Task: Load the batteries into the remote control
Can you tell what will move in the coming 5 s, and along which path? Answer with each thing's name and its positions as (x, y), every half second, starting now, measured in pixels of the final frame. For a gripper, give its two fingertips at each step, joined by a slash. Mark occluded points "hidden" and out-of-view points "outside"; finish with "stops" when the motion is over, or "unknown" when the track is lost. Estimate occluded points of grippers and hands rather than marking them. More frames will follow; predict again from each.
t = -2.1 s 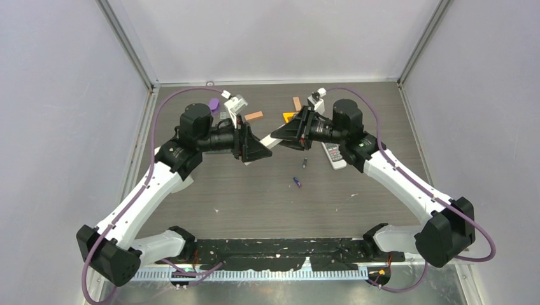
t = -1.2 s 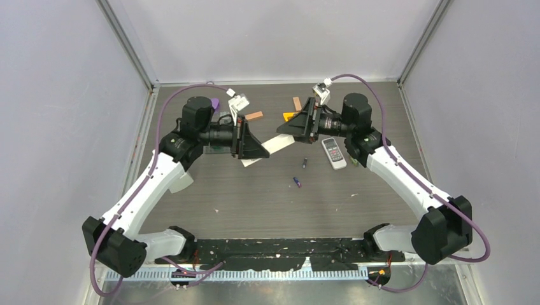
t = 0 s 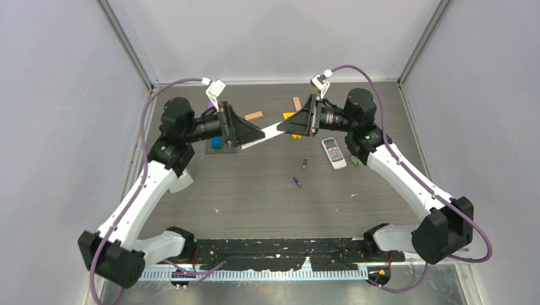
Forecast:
robot's left gripper: (261, 129)/(265, 133) (250, 131)/(257, 142) (248, 128)/(253, 139) (252, 132)/(256, 142) (253, 132)/(258, 146) (252, 132)/(257, 142) (254, 138)/(257, 145) (251, 141)/(254, 148) (250, 141)/(254, 147) (250, 143)/(254, 150) (251, 145)/(254, 152)
robot's right gripper: (278, 127)/(279, 128) (277, 125)/(278, 130) (277, 123)/(278, 128) (277, 124)/(277, 129) (277, 123)/(277, 129) (276, 124)/(276, 130) (277, 128)/(277, 134) (280, 132)/(282, 139) (281, 134)/(283, 138) (282, 137)/(287, 142) (285, 137)/(287, 139)

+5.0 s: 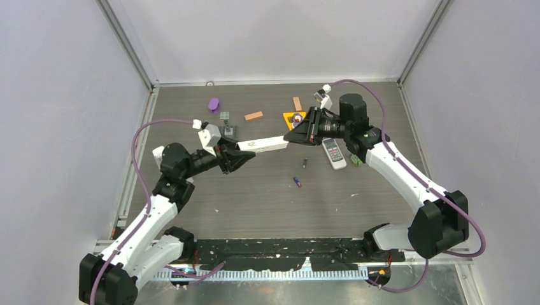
long white remote control: (262, 145) (261, 149) (254, 156) (250, 157) (252, 156) (260, 163) (263, 170) (263, 172) (261, 171) (260, 157) (261, 138)
flat white battery cover: (262, 144) (263, 141) (265, 132) (267, 146) (268, 169) stops
robot's left gripper: (251, 145)/(254, 152) (250, 149)/(254, 155) (244, 158)/(248, 164) (240, 156)/(245, 163) (241, 154)/(245, 161) (251, 157)/(252, 166) (252, 165)/(252, 175) (252, 167)/(251, 177) (251, 155)/(251, 178) (238, 138)/(250, 165) (231, 126)/(245, 129)
robot's right gripper: (285, 137)/(286, 139) (285, 133)/(286, 134) (289, 118)/(289, 118) (280, 141)/(280, 142) (282, 156)/(296, 162) (277, 127)/(284, 126) (274, 168)/(267, 158) (270, 177)/(264, 172) (268, 175)/(265, 173) (265, 155)/(265, 153) (263, 140)/(264, 138)

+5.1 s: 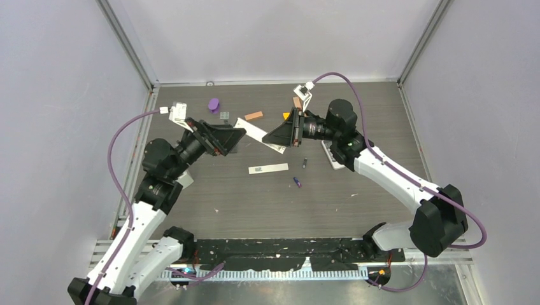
long white remote control: (261, 136) (259, 124) (258, 121) (248, 128) (245, 139) (249, 147) (251, 149) (251, 149) (252, 148) (254, 144) (253, 140)
blue and purple battery: (297, 181) (297, 181) (297, 181) (297, 181) (297, 181) (297, 181) (297, 181) (297, 181) (298, 179) (288, 158) (271, 144)
robot's left gripper: (232, 125)/(245, 128) (249, 116)/(252, 113) (255, 112)/(255, 112) (247, 120)/(250, 119) (239, 130)/(244, 130) (250, 140)/(253, 143) (251, 141)/(254, 144) (251, 141)/(254, 144) (251, 140)/(254, 142) (251, 140)/(254, 142) (250, 130)/(251, 130)
robot's right gripper: (263, 139)/(264, 137) (262, 126)/(262, 126) (259, 124)/(259, 125) (268, 128)/(277, 132) (289, 171)/(300, 170) (292, 181)/(301, 178) (294, 182)/(297, 181) (293, 182)/(298, 179) (298, 180)/(300, 179) (291, 147)/(294, 146) (266, 143)/(269, 141)

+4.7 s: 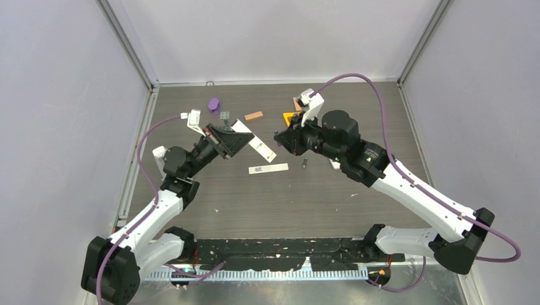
blue and purple battery: (278, 140) (265, 148) (261, 149) (259, 152) (260, 151) (259, 151) (260, 153) hidden (261, 154) stops
robot's right gripper: (276, 136)/(279, 135) (263, 145)/(265, 143) (259, 146)/(261, 143) (257, 150)/(258, 147) (257, 146)/(259, 144) (256, 147)/(258, 145) (258, 151)/(260, 148) (255, 150)/(261, 145) (257, 138)/(274, 128) (251, 143)/(267, 137) (252, 145)/(264, 143)

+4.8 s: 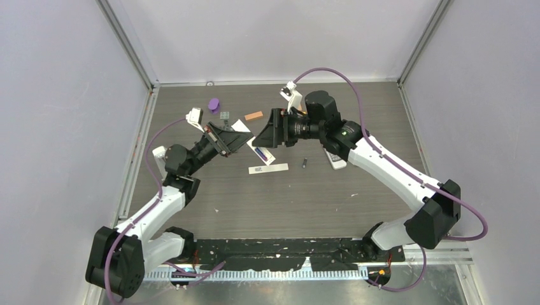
robot's left gripper: (252, 133)/(251, 132) (252, 133)/(252, 132) (252, 132)/(251, 131) (249, 128)/(248, 127) (247, 127)/(246, 125) (246, 125)/(245, 124) (246, 125)/(245, 124) (244, 133)/(245, 131) (241, 141)/(243, 139) (244, 142)/(246, 140) (245, 141)/(247, 139)
robot's right gripper: (253, 144)/(265, 142) (252, 145)/(263, 144) (253, 146)/(262, 145) (253, 145)/(259, 145) (252, 146)/(257, 146) (257, 142)/(265, 141) (259, 146)/(266, 144) (271, 140)/(285, 141) (300, 163)/(314, 164) (303, 165)/(312, 165) (303, 165)/(305, 164)

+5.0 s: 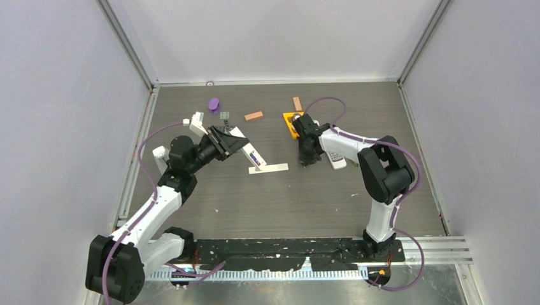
long white remote control: (248, 148) (256, 152) (261, 154) (261, 152) (261, 151) (261, 149) (261, 147) (259, 141) (259, 139) (260, 141) (260, 144)
blue and purple battery: (255, 159) (261, 163) (264, 165) (265, 163) (265, 162) (264, 160) (265, 157) (265, 149) (265, 147) (266, 149) (265, 152)
dark battery: (305, 163) (285, 150) (270, 149) (269, 157) (268, 160) hidden (268, 154) (268, 147) (267, 145) (268, 147) (267, 150)
robot's left gripper: (245, 141)/(247, 139) (253, 144)/(255, 142) (260, 146)/(261, 143) (261, 144)/(262, 142) (261, 144)/(262, 141) (261, 142)/(261, 139) (260, 140)/(261, 137) (258, 133)/(257, 129) (258, 132)/(256, 127) (258, 134)/(257, 129) (259, 137)/(258, 133)
robot's right gripper: (304, 164)/(306, 164) (289, 147)/(291, 146) (271, 149)/(272, 149) (270, 162)/(271, 161) (269, 162)/(272, 161) (268, 164)/(273, 161) (265, 156)/(283, 150) (276, 147)/(286, 143) (275, 148)/(284, 146) stops

